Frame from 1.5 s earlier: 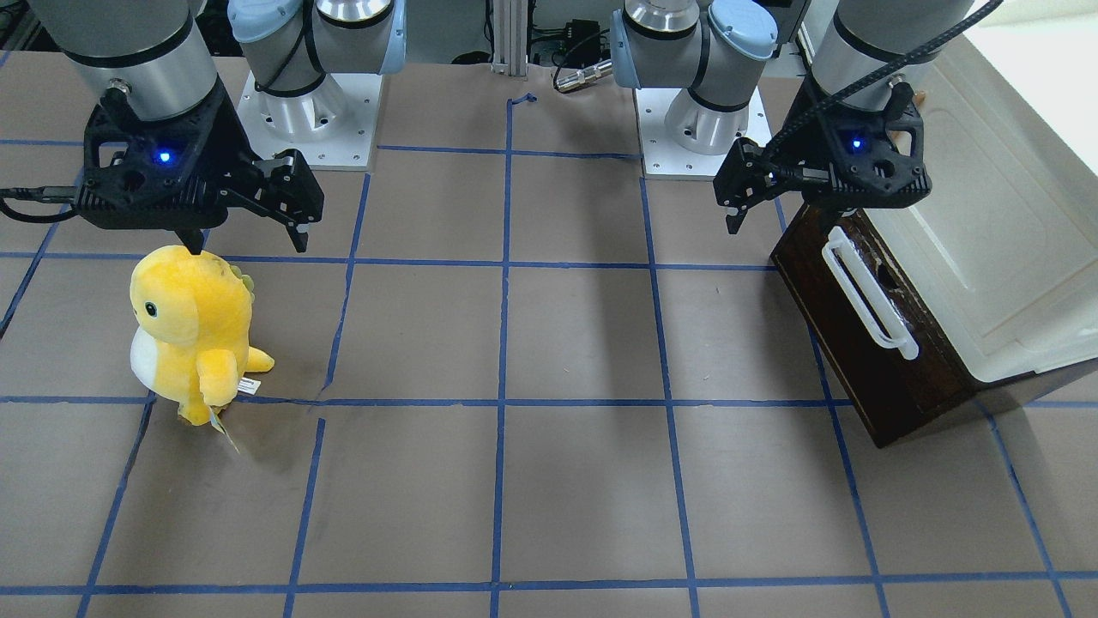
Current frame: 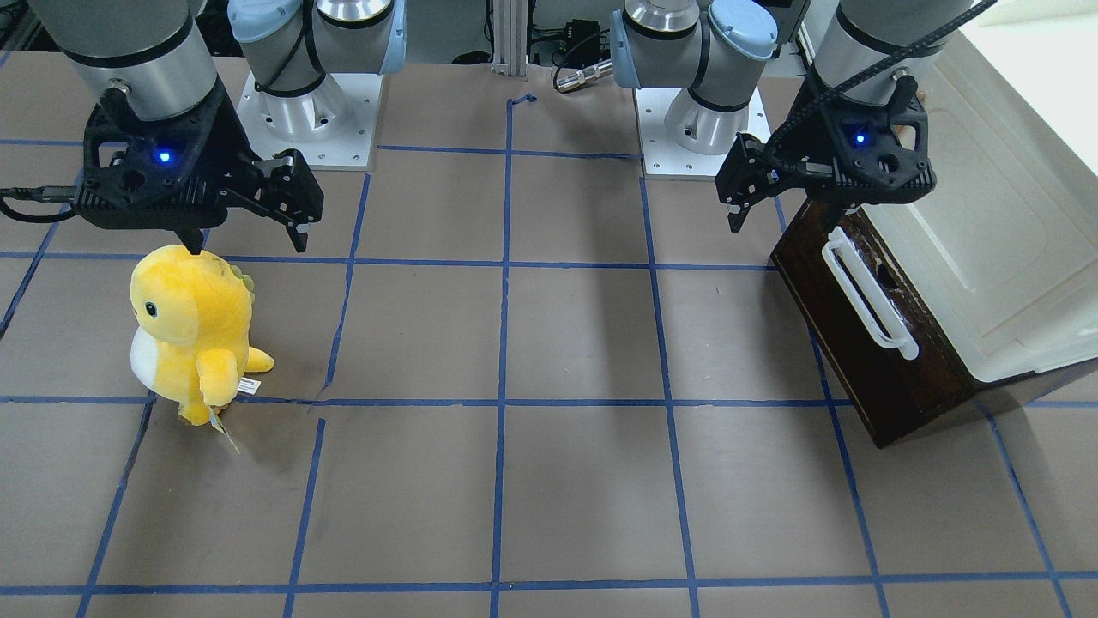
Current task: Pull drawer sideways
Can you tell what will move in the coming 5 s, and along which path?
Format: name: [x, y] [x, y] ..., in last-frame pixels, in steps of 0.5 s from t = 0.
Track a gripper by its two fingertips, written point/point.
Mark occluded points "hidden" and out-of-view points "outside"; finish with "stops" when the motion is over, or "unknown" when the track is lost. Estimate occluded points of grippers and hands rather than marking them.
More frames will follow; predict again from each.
right gripper: [734, 230]/[829, 228] [735, 258]/[826, 259] [737, 287]/[823, 290] [751, 313]/[826, 312] [815, 331]/[856, 301] [865, 344]/[880, 294] [874, 342]/[885, 295] [883, 340]/[891, 297] stops

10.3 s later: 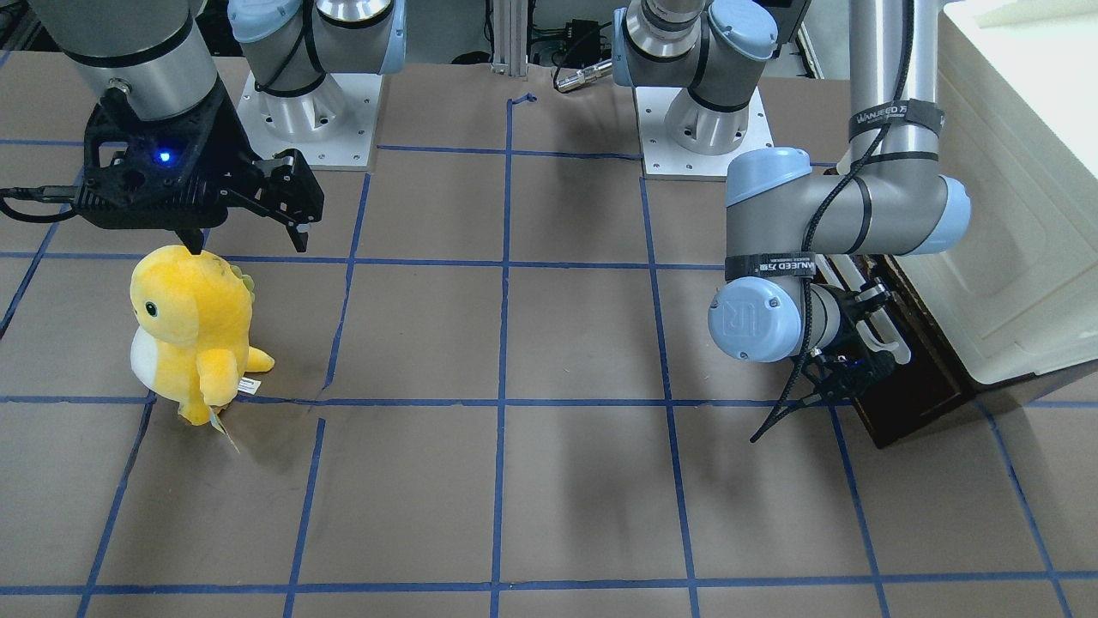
dark wooden drawer with white handle: [942, 295] [934, 297] [927, 298] [922, 299] [918, 301] [914, 302] [913, 301] [912, 299] [907, 299] [899, 301] [891, 302]
right gripper: [884, 326]/[882, 295] [875, 328]/[873, 298] [867, 331]/[863, 301] [860, 333]/[857, 304] [854, 335]/[851, 306] [851, 335]/[849, 306] [850, 332]/[848, 303] [848, 329]/[847, 300] [843, 328]/[841, 299] [833, 329]/[830, 300] [824, 330]/[819, 300]

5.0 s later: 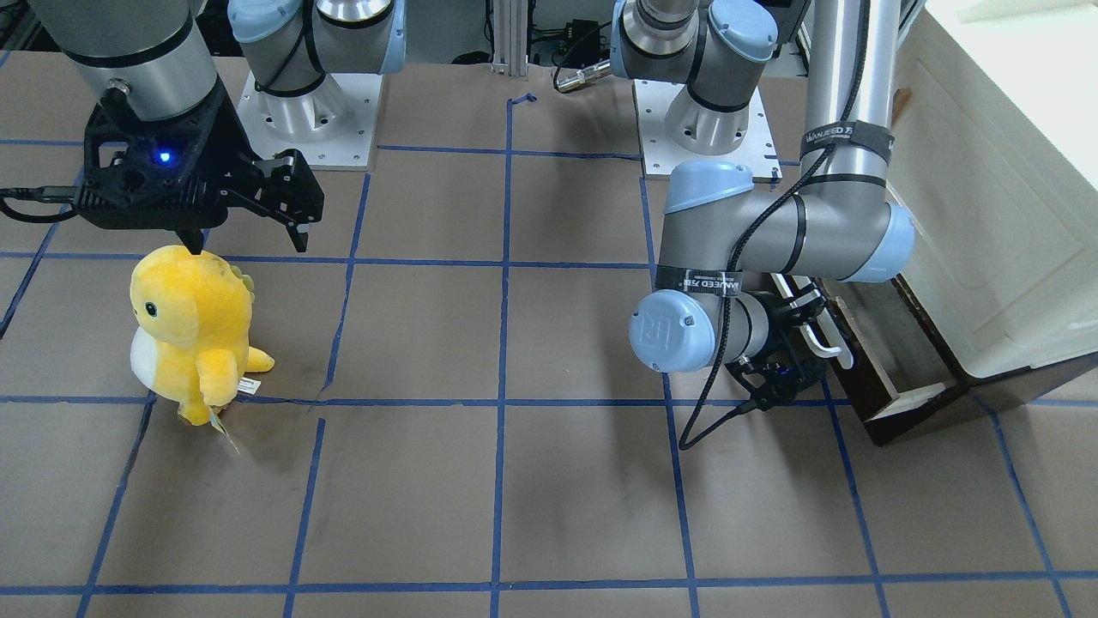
dark wooden drawer with white handle: [890, 302] [887, 302] [883, 303] [878, 306] [873, 309] [865, 312] [861, 313] stops
right gripper: [823, 330]/[818, 300] [819, 328]/[815, 299] [814, 328]/[811, 299] [808, 331]/[806, 302] [802, 337]/[800, 308] [796, 342]/[793, 313] [792, 345]/[789, 316] [788, 347]/[786, 318] [782, 343]/[788, 315] [766, 314]/[806, 291] [749, 286]/[825, 266]

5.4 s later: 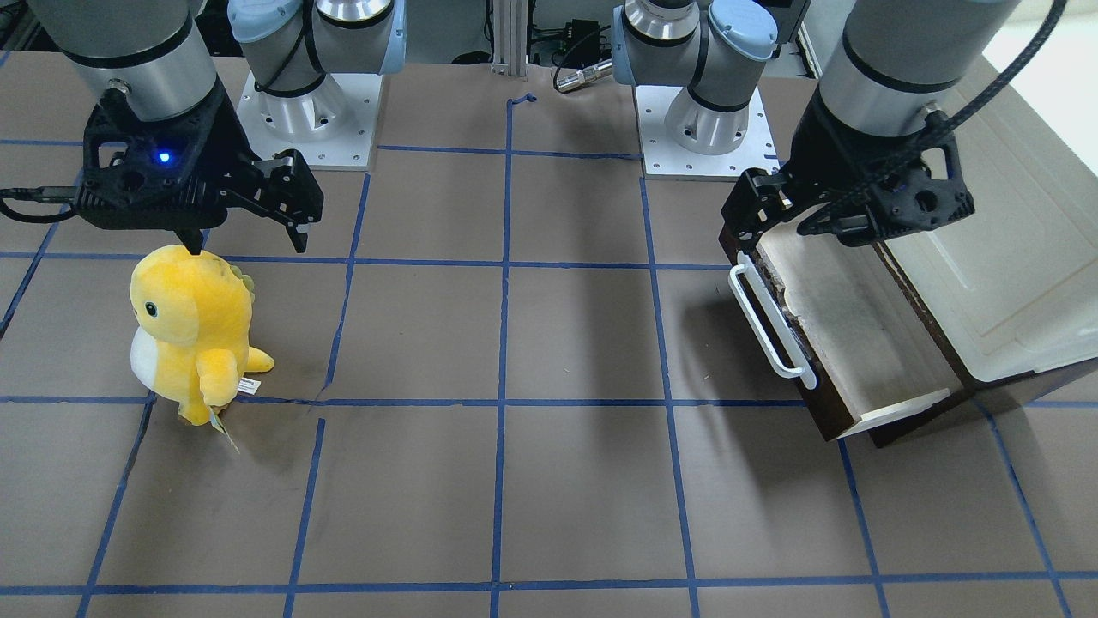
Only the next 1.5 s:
right gripper: [734, 261]/[841, 245] [734, 249]/[835, 240] [733, 236]/[828, 235] [733, 230]/[825, 232]

